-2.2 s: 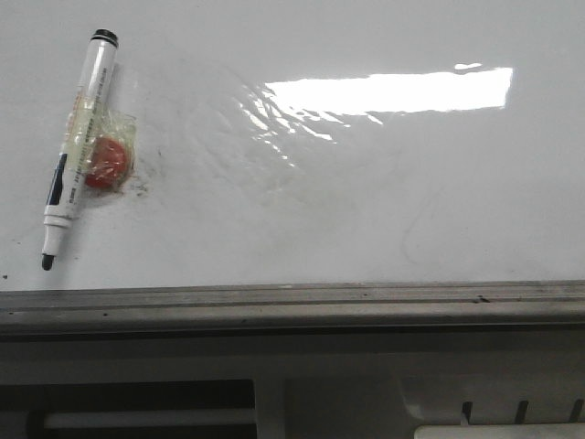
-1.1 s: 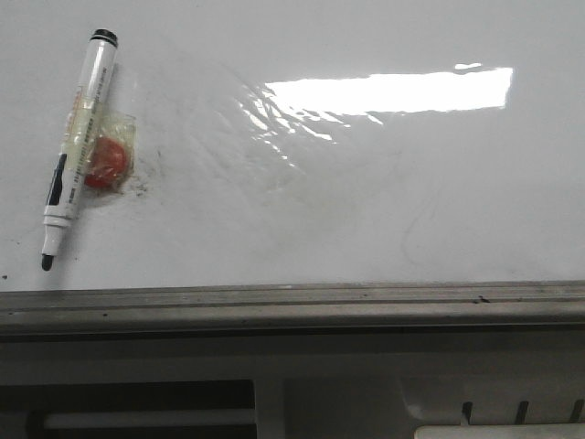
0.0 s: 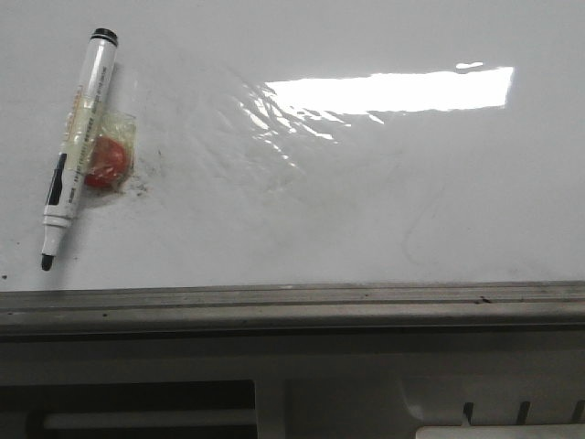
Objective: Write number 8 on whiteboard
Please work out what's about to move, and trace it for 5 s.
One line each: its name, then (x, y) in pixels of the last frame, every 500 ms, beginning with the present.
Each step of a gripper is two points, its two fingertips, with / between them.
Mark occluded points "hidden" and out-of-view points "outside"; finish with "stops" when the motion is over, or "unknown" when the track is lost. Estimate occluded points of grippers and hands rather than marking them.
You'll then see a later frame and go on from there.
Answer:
white marker with taped red magnet: (83, 148) (83, 148) (83, 148) (83, 148) (87, 147) (110, 131) (172, 90) (191, 109) (210, 128) (227, 75) (238, 5)
left gripper: outside outside outside outside (81, 192)/(59, 184) (104, 223)/(72, 205) (148, 194)/(116, 161) (159, 208)/(131, 168) (170, 222)/(146, 176) outside outside

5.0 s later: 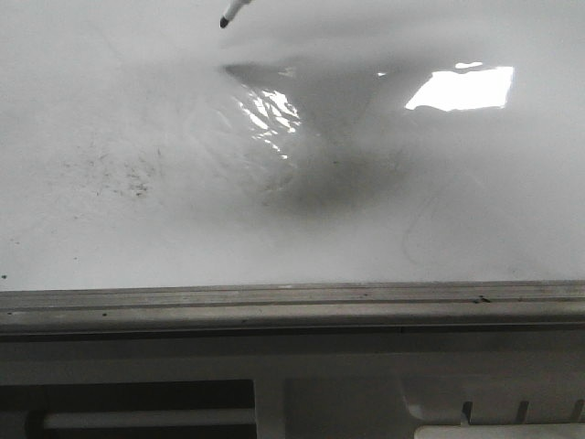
white marker with taped red magnet: (238, 5) (281, 70) (284, 60) (252, 14) (190, 36) (155, 67) (122, 92) (89, 125) (93, 119) (91, 124) (90, 129)
left gripper: outside outside outside outside (79, 83)/(37, 42) (164, 152)/(114, 101) (133, 159)/(75, 100) (103, 183)/(31, 83) (111, 174)/(38, 71) outside outside
right gripper: outside (283, 69)/(329, 68) outside outside outside (119, 38)/(201, 44) (103, 44)/(214, 56) (103, 63)/(229, 72) (113, 77)/(240, 84) outside outside

